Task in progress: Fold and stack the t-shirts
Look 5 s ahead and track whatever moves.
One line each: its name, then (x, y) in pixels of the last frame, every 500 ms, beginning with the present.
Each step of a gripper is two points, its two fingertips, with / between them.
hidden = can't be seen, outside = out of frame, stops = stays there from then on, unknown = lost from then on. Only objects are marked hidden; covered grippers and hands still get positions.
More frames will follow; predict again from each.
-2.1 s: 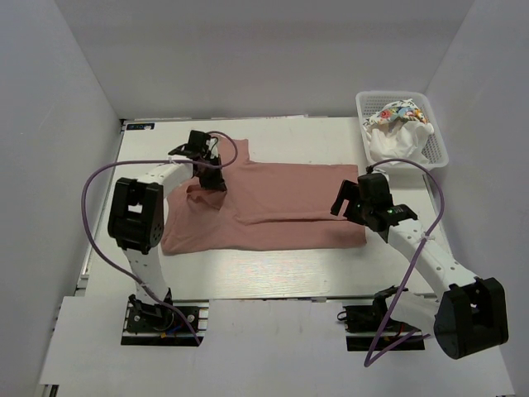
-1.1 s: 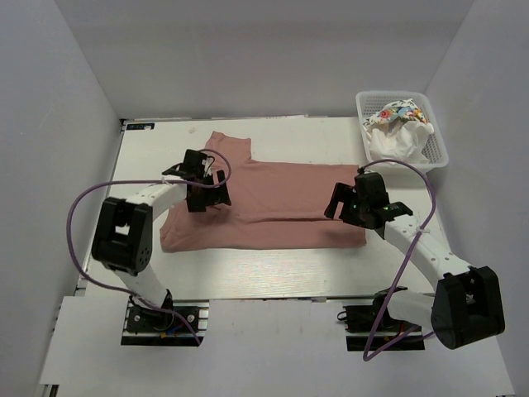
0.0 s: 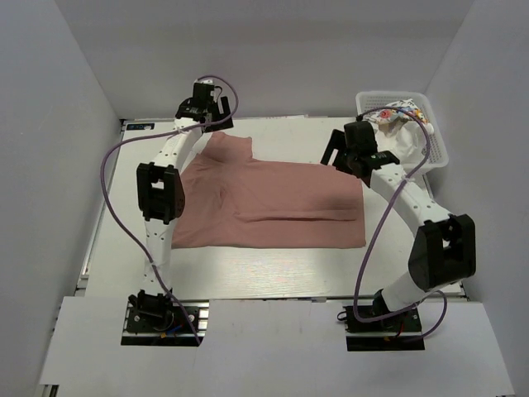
pink t-shirt: (259, 201) (259, 201) (259, 201) (259, 201) (259, 201) (259, 201) (259, 201) (260, 201) (264, 210) (264, 215) (263, 216)
robot's left gripper: (205, 129)/(228, 125) (195, 132)/(216, 127) (208, 133)/(222, 131) (216, 134)/(216, 134) (217, 135)/(217, 135) (218, 136)/(218, 136) (217, 134)/(217, 134) (211, 139)/(211, 139) (204, 174)/(204, 174) (196, 203)/(196, 203) (187, 235)/(207, 222)
robot's right gripper: (325, 159)/(350, 168) (320, 161)/(344, 168) (321, 167)/(345, 172) (329, 160)/(352, 168) (331, 153)/(353, 161) (332, 160)/(353, 169) (341, 164)/(343, 165) (344, 172)/(344, 172) (350, 176)/(350, 176) (352, 180)/(352, 180) (346, 202)/(369, 212)

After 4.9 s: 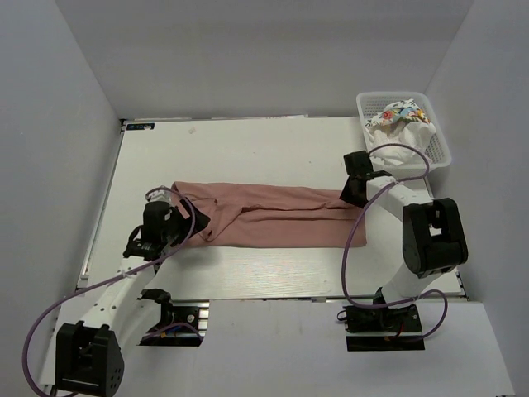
robot's left gripper: (188, 229)/(208, 218) (186, 208)/(206, 193) (191, 196)/(209, 181) (191, 185)/(208, 170) (191, 185)/(208, 171) (191, 185)/(208, 171) (190, 186)/(207, 172) (189, 189)/(208, 176) (190, 188)/(209, 175) (190, 187)/(209, 174) (193, 185)/(213, 173)
robot's right gripper: (348, 199)/(359, 204) (320, 180)/(345, 184) (236, 202)/(252, 189) (211, 210)/(222, 193) (207, 200)/(219, 184) (218, 203)/(218, 203) (239, 221)/(241, 217) (237, 224)/(253, 207) (196, 225)/(208, 209) (227, 269)/(237, 252) (258, 217)/(279, 209)

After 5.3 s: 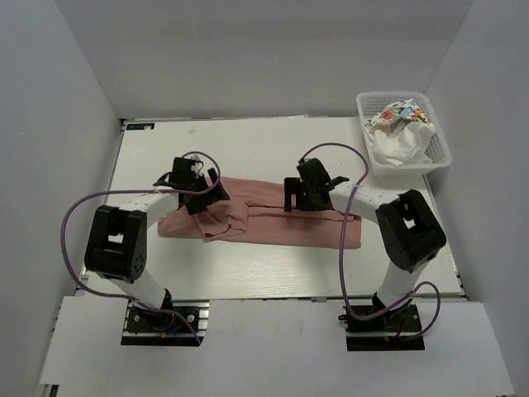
pink t-shirt: (259, 213) (263, 204) (264, 200) stops
robot's left gripper: (207, 207)/(228, 197) (226, 160)/(244, 150) (252, 137)/(268, 129) (251, 136)/(267, 127) (246, 132)/(264, 126) (229, 173)/(250, 168) (216, 239)/(237, 231) (212, 238)/(234, 230) stops
robot's right gripper: (285, 208)/(308, 208) (275, 229)/(296, 224) (257, 259)/(273, 245) (285, 302)/(301, 287) (290, 265)/(314, 258) (277, 267)/(297, 257) (257, 258)/(276, 244) (270, 256)/(291, 245) (283, 264)/(292, 259) (287, 261)/(287, 261) (276, 267)/(283, 263)

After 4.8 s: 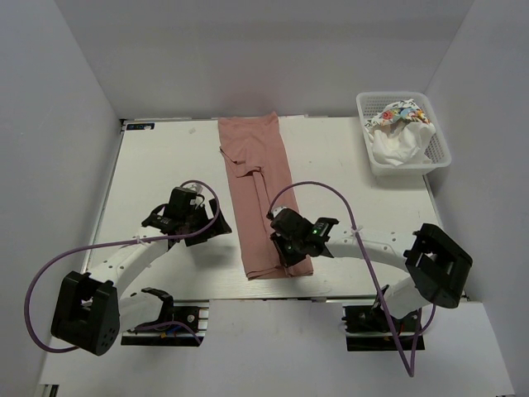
pink t-shirt: (264, 198) (264, 198) (263, 198) (263, 198) (263, 198) (263, 198) (262, 197) (260, 189) (258, 176) (257, 169) (257, 169)
robot's left gripper: (208, 238)/(231, 230) (210, 235)/(232, 226) (214, 235)/(236, 228) (231, 268)/(254, 264) (240, 275)/(258, 272) (245, 276)/(249, 275) (247, 276)/(247, 276) (252, 264)/(252, 264) (250, 211)/(250, 211) (239, 185)/(239, 185) (237, 182)/(237, 182)
robot's right gripper: (281, 263)/(285, 261) (262, 277)/(280, 263) (266, 258)/(286, 245) (294, 258)/(319, 254) (294, 265)/(317, 261) (292, 270)/(315, 266) (297, 272)/(305, 271) (297, 257)/(297, 257) (283, 204)/(283, 204) (280, 171)/(280, 171) (276, 168)/(276, 168)

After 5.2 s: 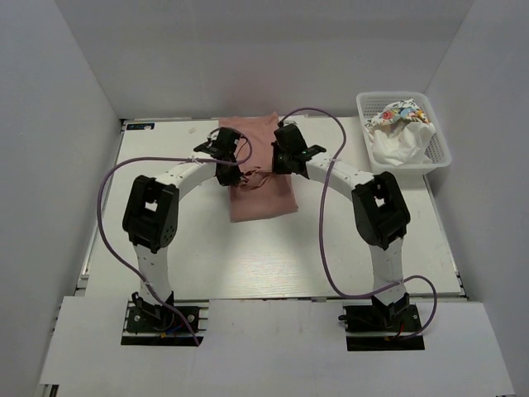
pink t-shirt: (257, 169) (257, 169) (257, 169) (257, 169) (257, 169) (257, 169) (258, 173) (260, 179) (265, 184) (265, 178) (265, 177)
robot's left gripper: (235, 182)/(236, 182) (210, 179)/(233, 168) (204, 206)/(228, 195) (209, 208)/(233, 198) (221, 219)/(244, 211) (233, 219)/(241, 216) (238, 217)/(238, 217) (234, 229)/(234, 229) (236, 213)/(236, 213) (235, 184)/(235, 184) (235, 158)/(235, 158)
robot's right gripper: (275, 169)/(275, 169) (263, 171)/(285, 170) (241, 191)/(257, 188) (237, 175)/(252, 171) (269, 181)/(287, 180) (285, 209)/(304, 211) (286, 209)/(293, 210) (297, 224)/(297, 224) (307, 219)/(307, 219) (304, 195)/(304, 195) (303, 163)/(303, 163)

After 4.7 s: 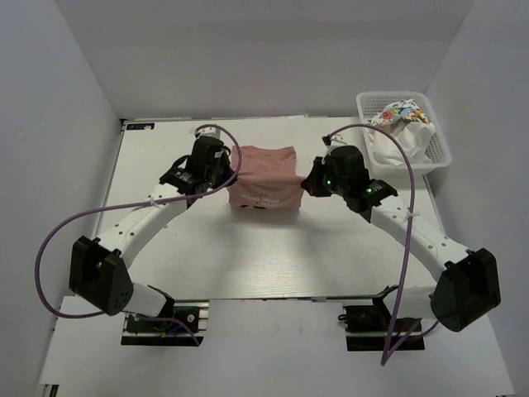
pink t-shirt: (265, 178) (265, 177) (264, 175) (264, 174) (264, 174) (264, 172) (264, 172) (264, 171) (245, 168) (203, 161) (173, 153)
robot's left gripper: (234, 175)/(234, 175) (235, 155)/(235, 155) (230, 153)/(235, 151) (218, 151)/(240, 143) (241, 143)/(261, 136) (234, 150)/(254, 141) (224, 149)/(245, 141) (227, 176)/(241, 171) (227, 167)/(227, 167) (169, 158)/(169, 158) (139, 149)/(139, 149)
robot's right gripper: (303, 184)/(303, 184) (301, 158)/(301, 158) (293, 152)/(295, 153) (284, 149)/(303, 150) (266, 142)/(280, 143) (276, 139)/(287, 145) (285, 147)/(297, 148) (300, 168)/(317, 166) (308, 182)/(328, 183) (310, 186)/(332, 187) (306, 174)/(328, 174)

